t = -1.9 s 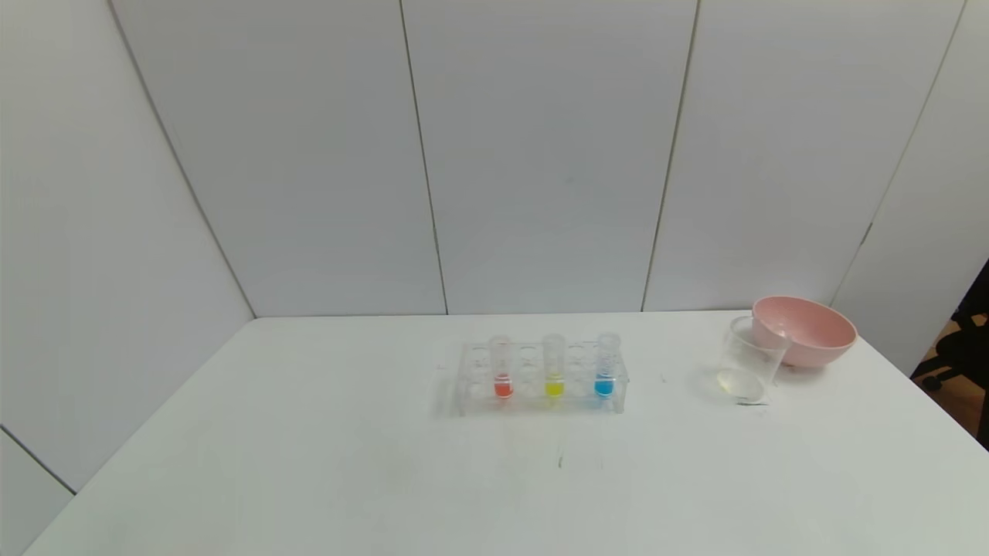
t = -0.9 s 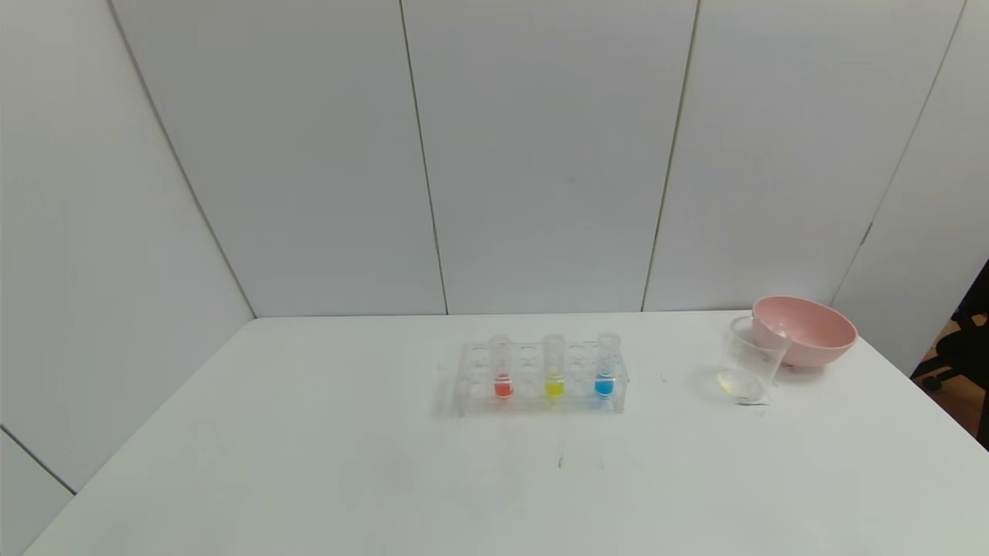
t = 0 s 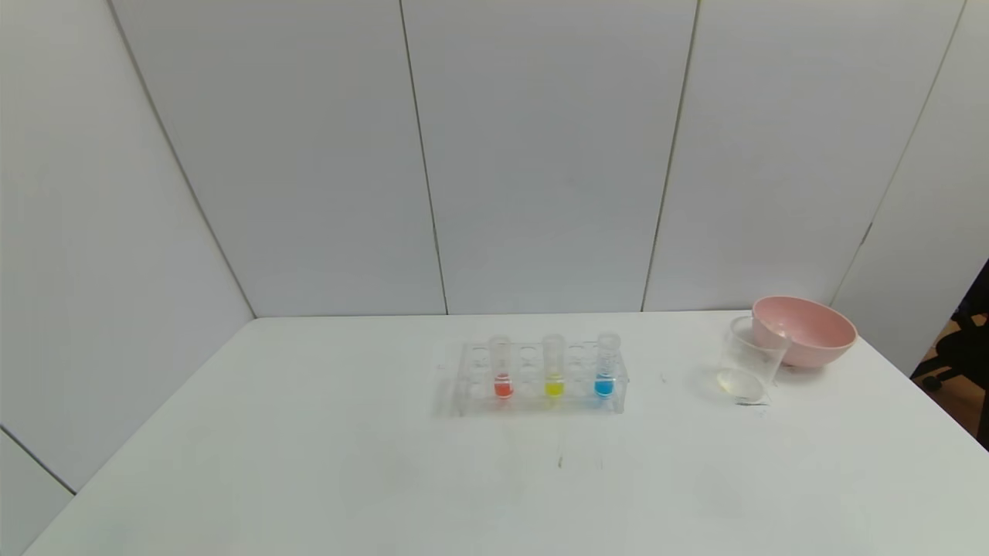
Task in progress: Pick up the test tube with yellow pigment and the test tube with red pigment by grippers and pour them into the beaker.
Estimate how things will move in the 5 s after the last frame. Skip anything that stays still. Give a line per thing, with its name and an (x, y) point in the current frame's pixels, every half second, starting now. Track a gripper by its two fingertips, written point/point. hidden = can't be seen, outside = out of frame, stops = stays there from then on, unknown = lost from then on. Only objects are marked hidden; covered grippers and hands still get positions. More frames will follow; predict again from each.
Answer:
robot's right gripper: outside outside/(858, 345) (890, 393)/(977, 374) (770, 375)/(844, 356) (647, 412)/(726, 386) (562, 405)/(643, 379) (516, 399)/(592, 376) (498, 391)/(570, 374) (482, 381)/(552, 368) (469, 368)/(537, 360) (464, 360)/(530, 354)

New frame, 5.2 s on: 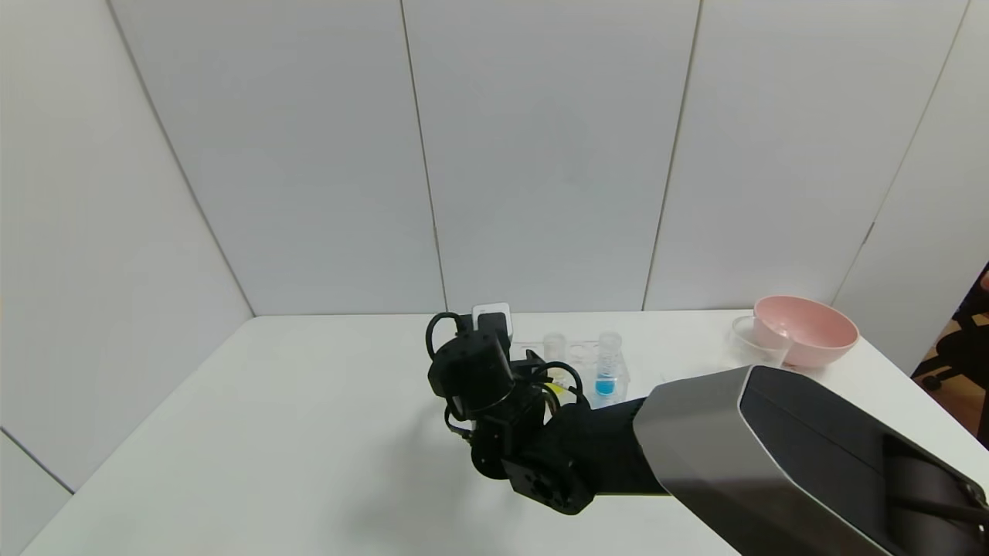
test tube with red pigment: hidden hidden hidden hidden hidden hidden hidden hidden (601, 376) (703, 358) (772, 333)
robot's right gripper: (465, 357)/(530, 352) (466, 356)/(530, 350) (488, 354)/(514, 352) (492, 353)/(510, 352) (493, 351)/(511, 349) (494, 326)/(513, 324) (503, 327)/(523, 324) (512, 354)/(533, 349) (586, 360)/(605, 350) (694, 354)/(707, 343) (774, 313)/(785, 303)

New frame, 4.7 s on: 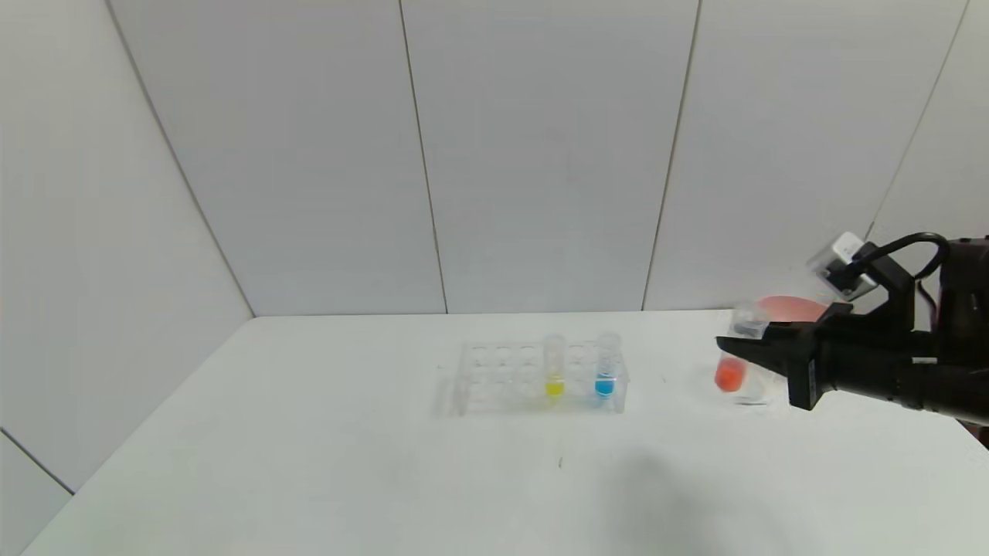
test tube with red pigment: (739, 351) (789, 324) (831, 307) (847, 315) (846, 315) (837, 317) (829, 318) (818, 321) stops
robot's right gripper: (728, 341)/(740, 330) (787, 303)/(798, 293) (811, 297)/(819, 285) (829, 311)/(835, 297) (823, 315)/(827, 300) (813, 321)/(816, 305) (805, 323)/(807, 307) (802, 329)/(804, 313) (799, 330)/(801, 314) (800, 329)/(801, 312) (806, 325)/(807, 308)

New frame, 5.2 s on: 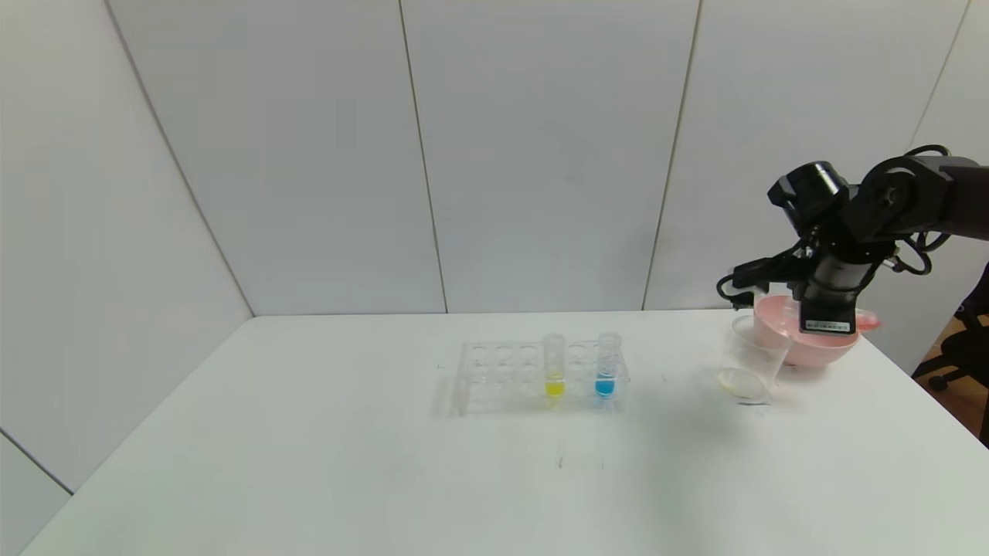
test tube with red pigment: (824, 317) (819, 313) (814, 310) (819, 304) (818, 301) (816, 297) (809, 290) (842, 293) (862, 264) (870, 249) (849, 285)
robot's right gripper: (814, 324)/(814, 306) (814, 319)/(813, 301) (809, 317)/(807, 300) (818, 311)/(813, 293) (817, 307)/(812, 289) (814, 305)/(808, 287) (806, 299)/(803, 282) (815, 292)/(822, 277) (842, 263)/(856, 256) (864, 232)/(882, 229) (843, 275)/(858, 275)

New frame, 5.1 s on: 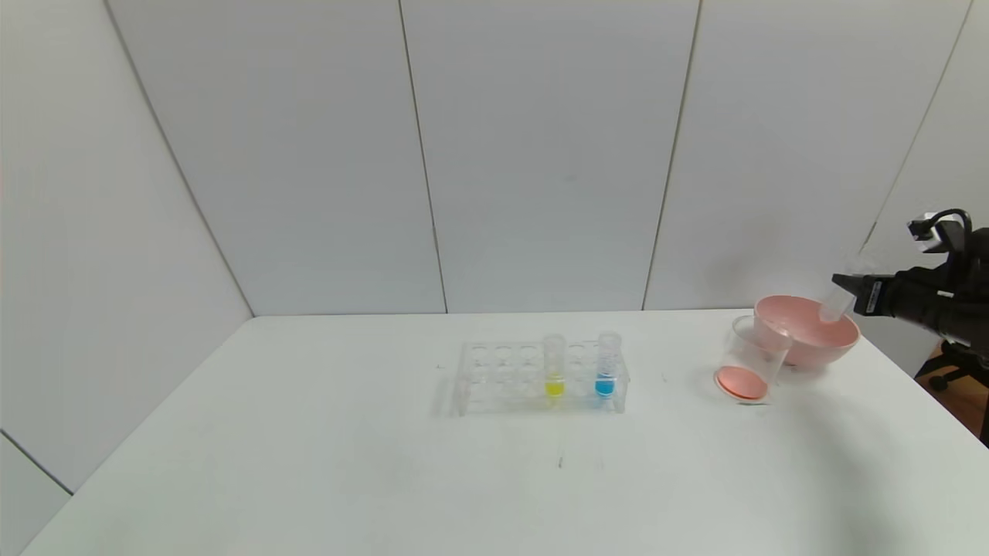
test tube with red pigment: (845, 290) (834, 306) (806, 317) (787, 324) stops
robot's right gripper: (840, 279)/(856, 280) (829, 294)/(844, 295) (816, 294)/(852, 294) (812, 284)/(861, 284) (789, 281)/(847, 278) (745, 304)/(820, 301) (655, 351)/(740, 342) (572, 388)/(659, 376) (524, 381)/(604, 373) (518, 366)/(589, 362) (518, 347)/(584, 345)

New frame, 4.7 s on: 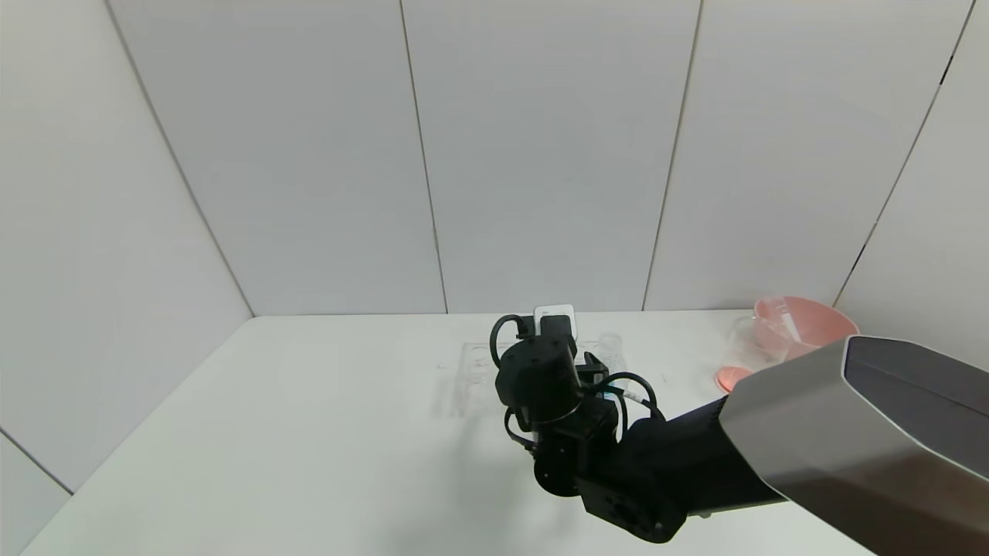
robot's right gripper: (519, 357)/(588, 354) (512, 347)/(577, 345) (518, 346)/(581, 343) (519, 343)/(582, 340) (519, 342)/(584, 339) (526, 342)/(576, 340) (543, 342)/(561, 341) (544, 342)/(563, 341) (547, 327)/(566, 326) (551, 300)/(571, 298) (564, 301)/(585, 299)

